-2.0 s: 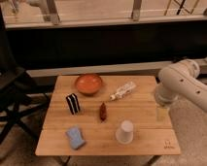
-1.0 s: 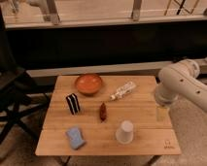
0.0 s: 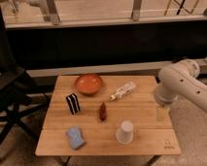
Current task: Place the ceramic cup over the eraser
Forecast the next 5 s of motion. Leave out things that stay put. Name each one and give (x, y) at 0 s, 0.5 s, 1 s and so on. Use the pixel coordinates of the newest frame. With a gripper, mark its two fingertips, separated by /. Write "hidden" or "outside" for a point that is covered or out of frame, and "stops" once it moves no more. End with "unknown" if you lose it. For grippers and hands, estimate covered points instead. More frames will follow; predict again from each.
robot's right gripper: (160, 120)/(153, 97) (160, 120)/(153, 97) (160, 120)/(153, 97) (160, 120)/(153, 97) (160, 120)/(153, 97) (160, 120)/(153, 97) (160, 120)/(153, 97) (152, 126)/(144, 102) (148, 131)/(138, 108) (143, 136)/(131, 113) (138, 140)/(126, 117)

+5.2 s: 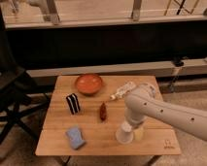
white cup: (125, 133) (125, 133) (125, 133) (125, 133) (125, 133) (125, 133) (125, 133) (125, 133) (125, 132) (123, 131) (120, 130)
robot's right gripper: (137, 140)/(125, 118) (136, 142)/(123, 120) (135, 142)/(122, 121) (134, 143)/(122, 122) (134, 142)/(121, 121) (133, 141)/(120, 120) (129, 136)/(122, 125) (126, 131)/(125, 130) (126, 130)/(125, 128) (124, 128)/(123, 126) (122, 126)/(121, 125)

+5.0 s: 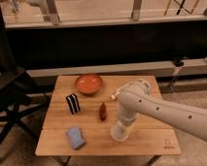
white cup: (120, 130) (119, 127) (117, 123) (114, 121) (110, 119) (105, 118) (99, 116) (96, 112) (93, 107) (88, 105) (82, 102)
robot's right gripper: (122, 126)/(121, 125) (120, 123)/(119, 122) (118, 120)/(117, 119) (115, 118)/(114, 117) (111, 117)/(110, 116) (106, 116)/(105, 114) (99, 113)/(98, 112) (96, 108)/(95, 106) (93, 103)/(92, 102) (87, 102)/(85, 101) (81, 100)/(80, 99)

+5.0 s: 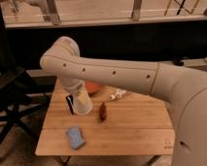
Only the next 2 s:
white cup: (82, 102) (80, 100) (78, 97) (76, 94) (74, 93)
robot's right gripper: (81, 100)/(80, 99) (79, 96)/(78, 95) (77, 94)/(76, 93) (75, 92)/(74, 91) (73, 90)/(72, 89)

